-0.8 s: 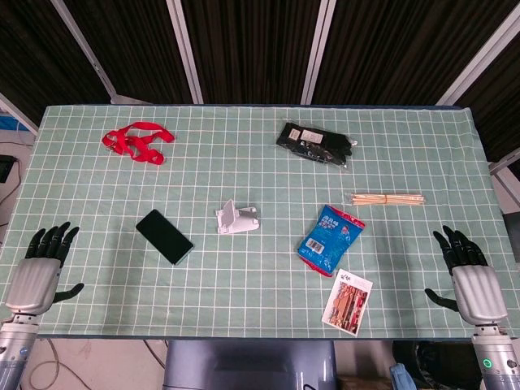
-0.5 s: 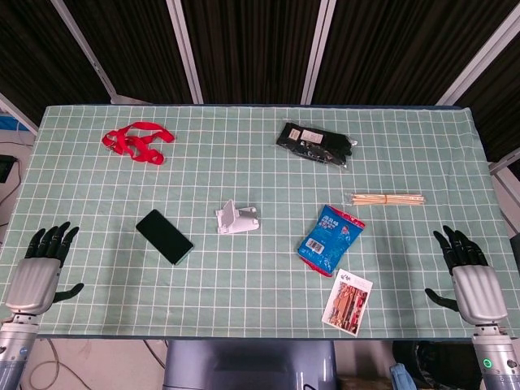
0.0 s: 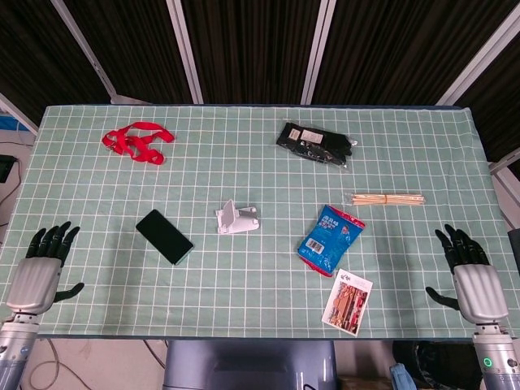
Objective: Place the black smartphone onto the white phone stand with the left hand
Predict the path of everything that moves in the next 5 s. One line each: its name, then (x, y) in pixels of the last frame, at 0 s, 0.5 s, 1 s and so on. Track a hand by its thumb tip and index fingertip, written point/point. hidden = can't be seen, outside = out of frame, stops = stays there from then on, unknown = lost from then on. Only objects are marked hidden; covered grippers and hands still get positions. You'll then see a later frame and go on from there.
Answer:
black smartphone: (164, 236) (164, 236) (164, 236) (164, 236) (164, 236) (164, 236) (164, 236) (164, 236) (164, 237) (167, 233) (173, 221)
left hand: (83, 284)/(79, 227) (86, 280)/(90, 223) (106, 258)/(128, 209) (123, 254)/(152, 213) (139, 253)/(171, 217) (148, 254)/(179, 222) (152, 255)/(180, 224) (154, 254)/(180, 224) (156, 251)/(180, 225) (159, 247)/(183, 221) (169, 236)/(187, 206)

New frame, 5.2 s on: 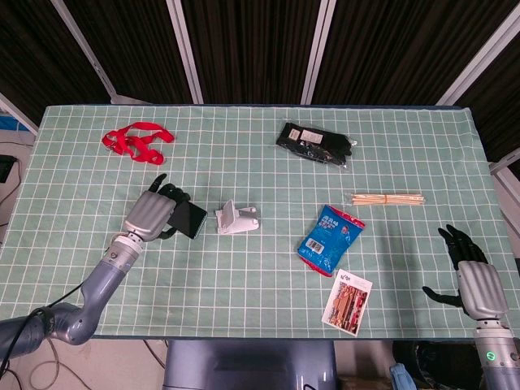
black smartphone: (176, 214) (189, 205) (213, 203) (223, 203) (229, 205) stops
left hand: (174, 230)/(189, 197) (198, 221)/(200, 188) (219, 221)/(218, 191) (228, 220)/(228, 192) (234, 221)/(234, 193) (236, 224)/(236, 195) (236, 225)/(235, 196) (236, 226)/(235, 196) (235, 224)/(235, 194) (233, 223)/(228, 186) (230, 233)/(222, 183)

